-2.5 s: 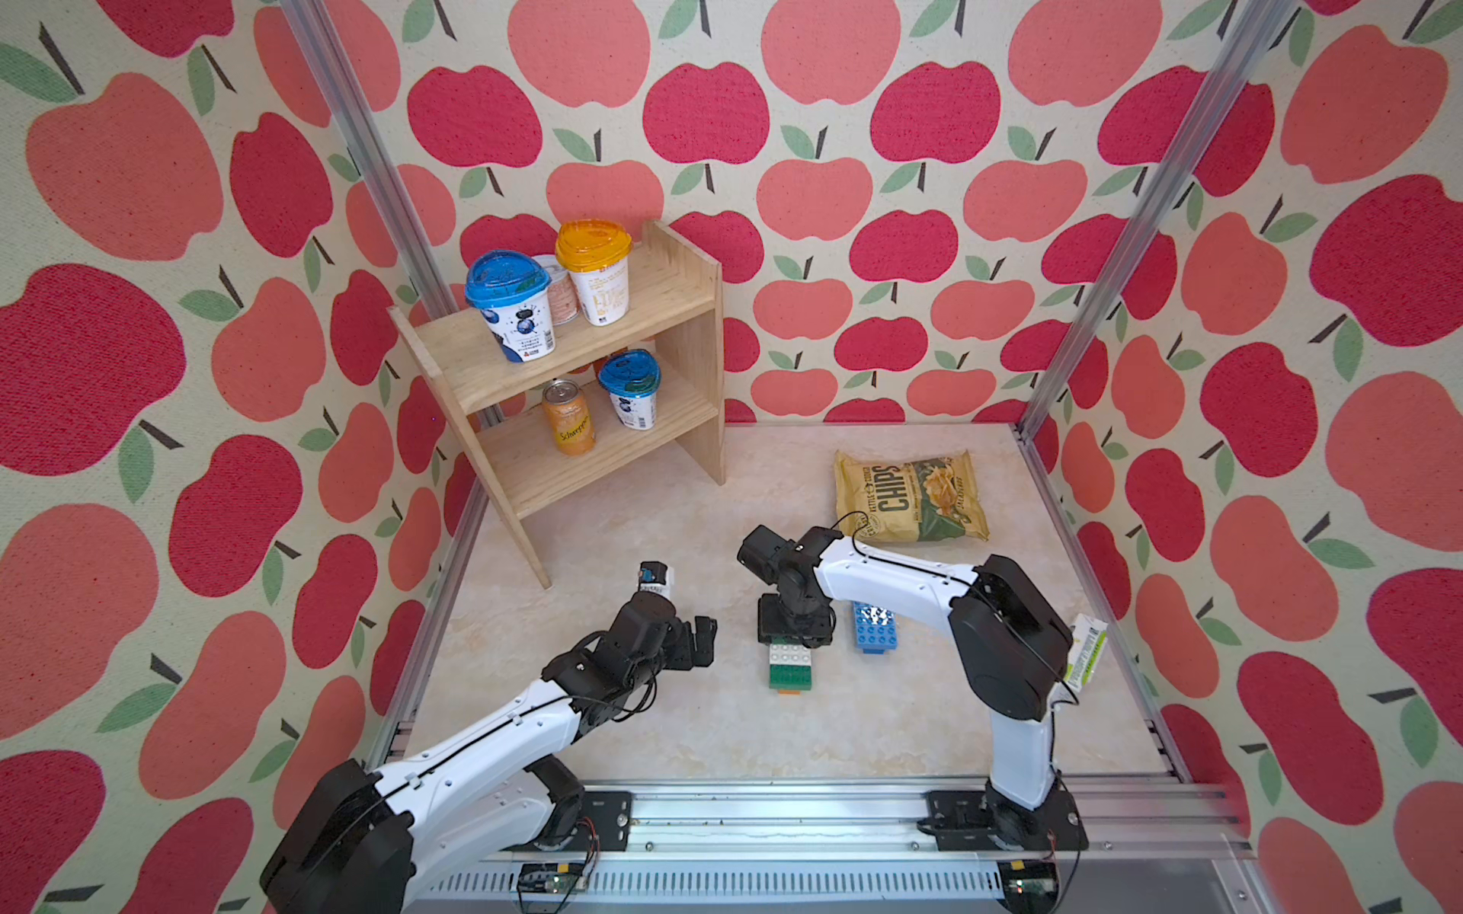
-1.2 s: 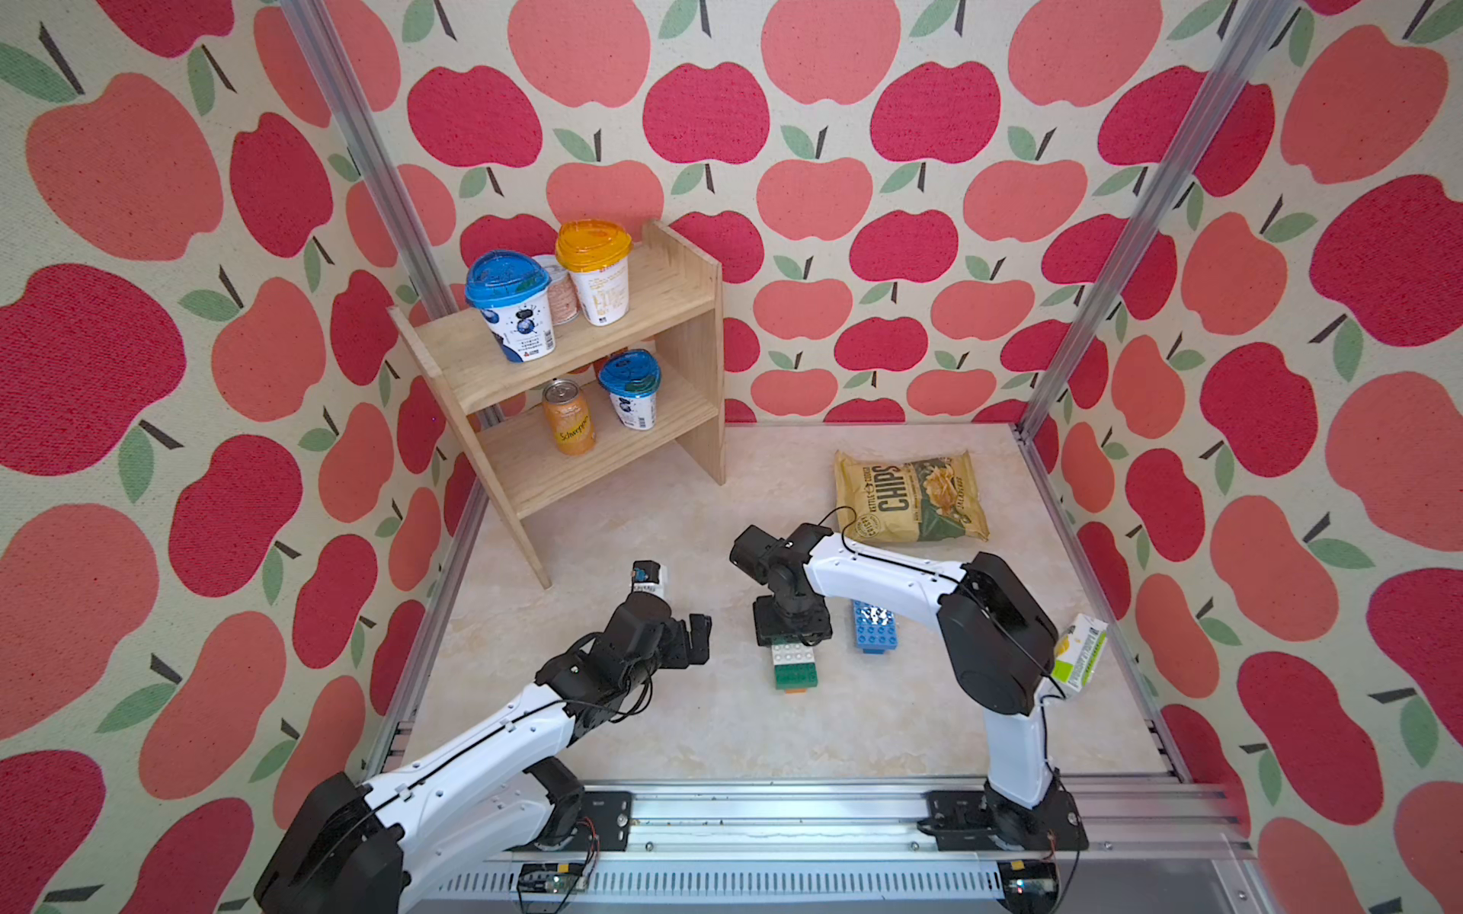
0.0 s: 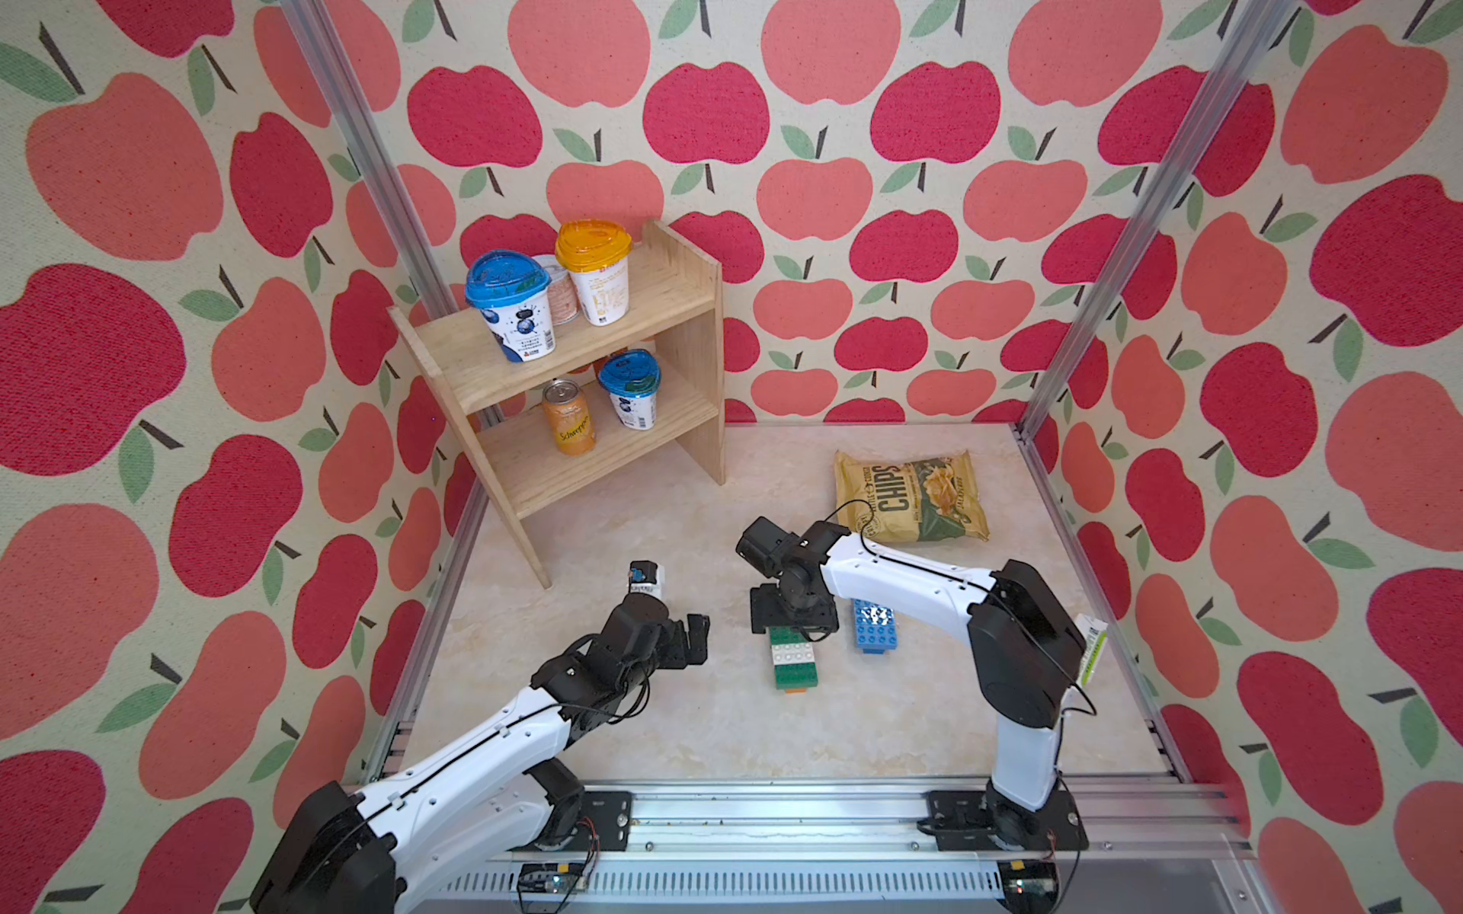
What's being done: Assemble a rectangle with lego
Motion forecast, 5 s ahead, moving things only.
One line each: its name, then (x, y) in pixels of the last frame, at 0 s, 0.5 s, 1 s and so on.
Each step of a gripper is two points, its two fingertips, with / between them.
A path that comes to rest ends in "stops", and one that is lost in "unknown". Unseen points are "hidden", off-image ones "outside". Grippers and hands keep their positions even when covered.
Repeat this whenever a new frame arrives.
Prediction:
robot's left gripper: (653, 621)/(707, 621) (653, 621)/(707, 621) (653, 621)/(707, 620) (652, 621)/(706, 620) (650, 621)/(704, 620) (644, 621)/(699, 619) (617, 601)/(674, 594) (556, 575)/(616, 561) (533, 573)/(593, 563) (554, 565)/(610, 565) (574, 552)/(626, 558)
robot's right gripper: (762, 627)/(811, 627) (768, 632)/(810, 632) (771, 634)/(809, 634) (772, 639)/(809, 639) (771, 634)/(809, 634) (759, 625)/(815, 626) (793, 594)/(853, 598) (929, 558)/(988, 586) (947, 540)/(1005, 557) (946, 541)/(1003, 551) (935, 544)/(990, 549)

